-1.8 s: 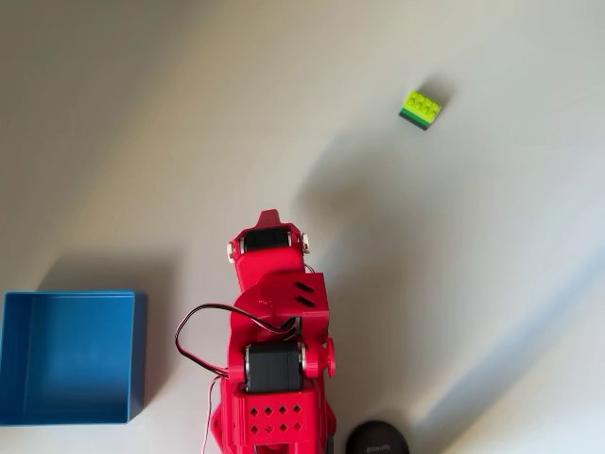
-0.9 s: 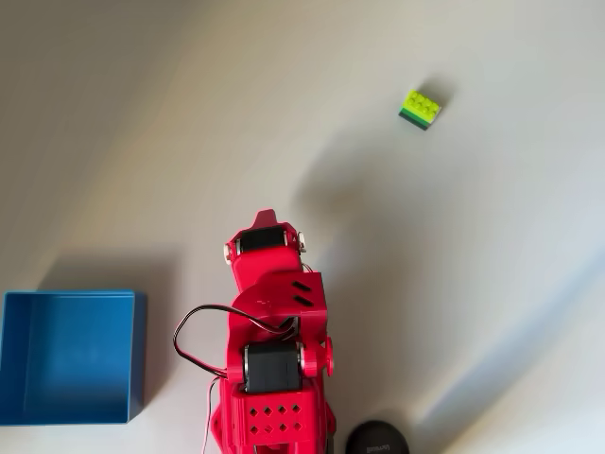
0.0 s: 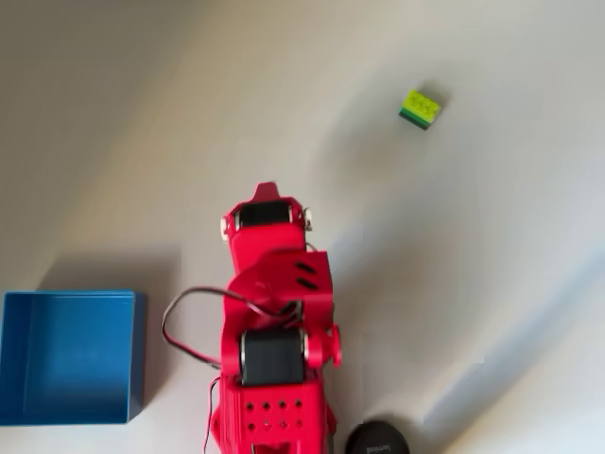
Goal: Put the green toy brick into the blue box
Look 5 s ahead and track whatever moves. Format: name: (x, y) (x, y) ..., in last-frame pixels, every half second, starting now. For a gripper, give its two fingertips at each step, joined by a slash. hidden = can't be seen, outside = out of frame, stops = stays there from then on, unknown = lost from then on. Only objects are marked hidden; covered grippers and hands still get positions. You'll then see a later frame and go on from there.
red robot gripper: (267, 184)/(268, 199) (324, 161)/(322, 178) (394, 103)/(384, 140) (434, 65)/(413, 119) (442, 68)/(418, 121) (446, 83)/(423, 127) (440, 89)/(420, 126) (429, 95)/(415, 123) (422, 98)/(411, 121) (385, 95)/(378, 117) (307, 115)/(305, 139)

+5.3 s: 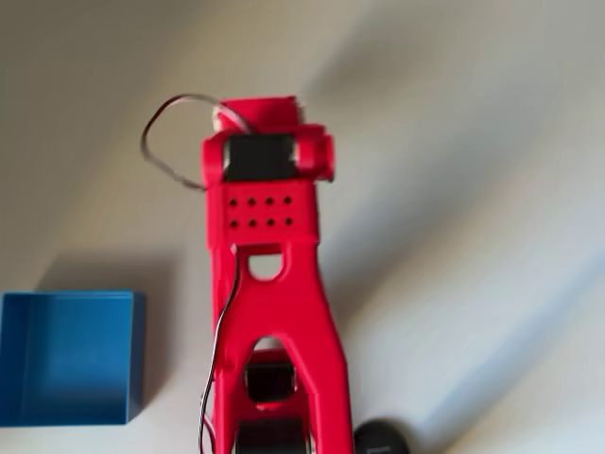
green toy brick: hidden hidden hidden hidden hidden (62, 342) (78, 342) (107, 341) stops
red robot gripper: (260, 128)/(262, 151) (168, 201)/(178, 219) (77, 274)/(94, 286) (40, 329)/(60, 337) (38, 339)/(59, 345) (49, 340)/(72, 351) (47, 339)/(76, 350) (40, 331)/(82, 346) (66, 272)/(101, 296) (125, 171)/(144, 207) (184, 166)/(195, 195)

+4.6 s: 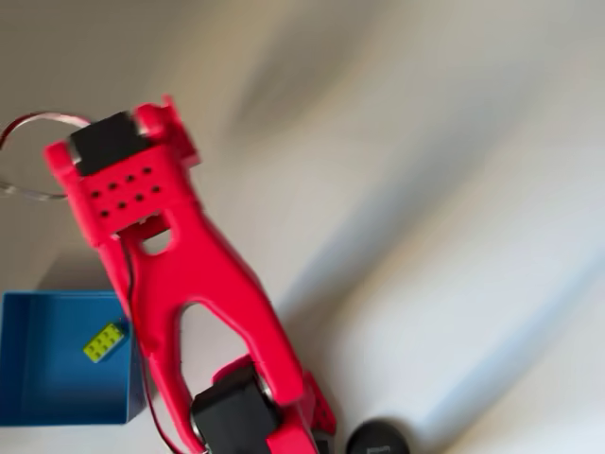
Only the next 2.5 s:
red robot gripper: (137, 151)/(153, 189) (195, 169)/(205, 197) (253, 187)/(257, 204) (258, 207)/(261, 219) stops

